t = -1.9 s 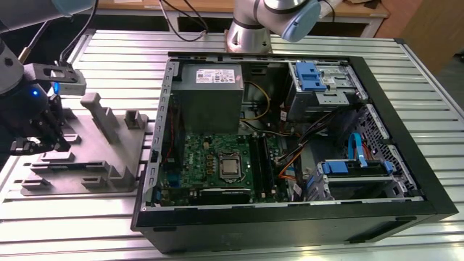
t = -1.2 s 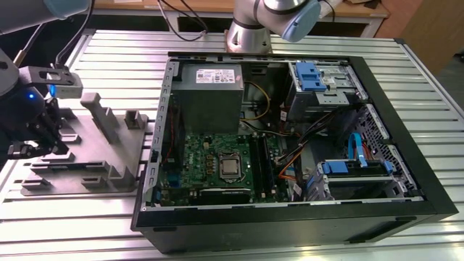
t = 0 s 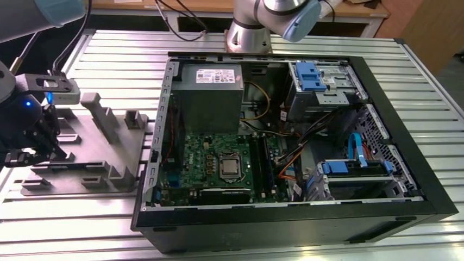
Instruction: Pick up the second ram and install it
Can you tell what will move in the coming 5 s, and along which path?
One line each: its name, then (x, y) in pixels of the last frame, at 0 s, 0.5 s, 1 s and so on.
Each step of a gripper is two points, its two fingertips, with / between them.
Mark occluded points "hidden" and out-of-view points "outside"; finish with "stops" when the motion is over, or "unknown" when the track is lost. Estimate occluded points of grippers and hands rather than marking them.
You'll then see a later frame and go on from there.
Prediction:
gripper: (64, 161)/(64, 161) (65, 162)/(64, 162) (66, 163)/(66, 163) (66, 163)/(66, 163) (67, 159)/(64, 168) (69, 158)/(64, 170) (70, 160)/(66, 172) stops

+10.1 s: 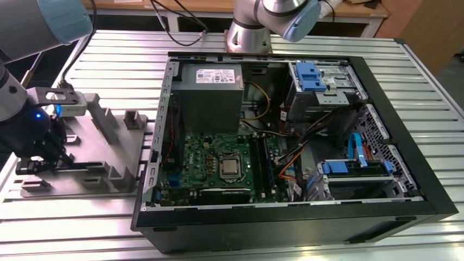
RAM stick: (67, 167) (67, 167) (67, 167) (67, 167) (67, 167) (65, 165) (62, 163) (59, 160) (56, 157) (52, 152) (47, 147)
gripper: (70, 167)/(70, 167) (70, 167)/(69, 167) (70, 167)/(69, 167) (70, 167)/(69, 167) (70, 167)/(69, 167) (69, 166)/(69, 167) (67, 163)/(66, 164) (63, 161)/(63, 161) (61, 158)/(60, 158) (56, 153)/(56, 154) (52, 149)/(51, 149)

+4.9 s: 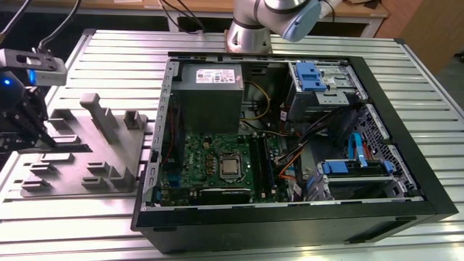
RAM stick: (49, 149) (42, 142) (36, 135) (29, 128) (22, 121) (16, 113) (9, 106) (3, 98) (14, 98) (31, 99) (49, 99)
gripper: (53, 150)/(52, 150) (47, 144)/(47, 145) (40, 138)/(40, 138) (32, 130)/(32, 131) (23, 121)/(23, 122) (13, 112)/(13, 113) (2, 101)/(1, 102) (1, 101)/(1, 101) (14, 101)/(14, 101) (31, 100)/(31, 101) (48, 100)/(48, 101)

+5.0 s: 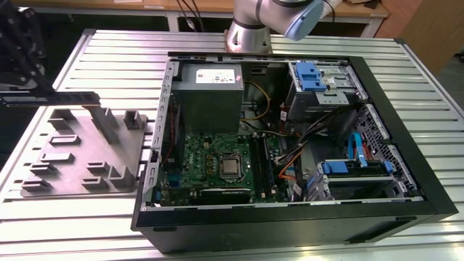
RAM stick: (49, 99) (64, 99) (80, 99) (96, 99) (113, 99) (129, 99) (146, 99) (161, 100) (177, 101) (192, 101) (207, 101)
gripper: (48, 100)/(48, 101) (65, 100)/(64, 101) (81, 100)/(81, 101) (97, 100)/(97, 101) (114, 100)/(113, 101) (130, 100)/(130, 101) (146, 100)/(146, 101) (162, 101)/(162, 102) (177, 101)/(177, 102) (192, 102)/(192, 103) (208, 102)/(207, 103)

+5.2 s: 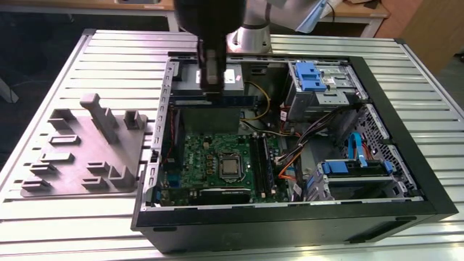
RAM stick: (213, 102) (219, 103) (224, 105) (229, 107) (235, 108) (235, 111) (235, 113) (235, 116) (235, 118) stops
gripper: (213, 103)/(213, 103) (228, 103)/(228, 104) (236, 103)/(236, 104) (236, 105)/(236, 106) (236, 109)/(236, 109) (236, 112)/(236, 113) (236, 116)/(236, 116) (236, 117)/(236, 118) (236, 120)/(236, 121) stops

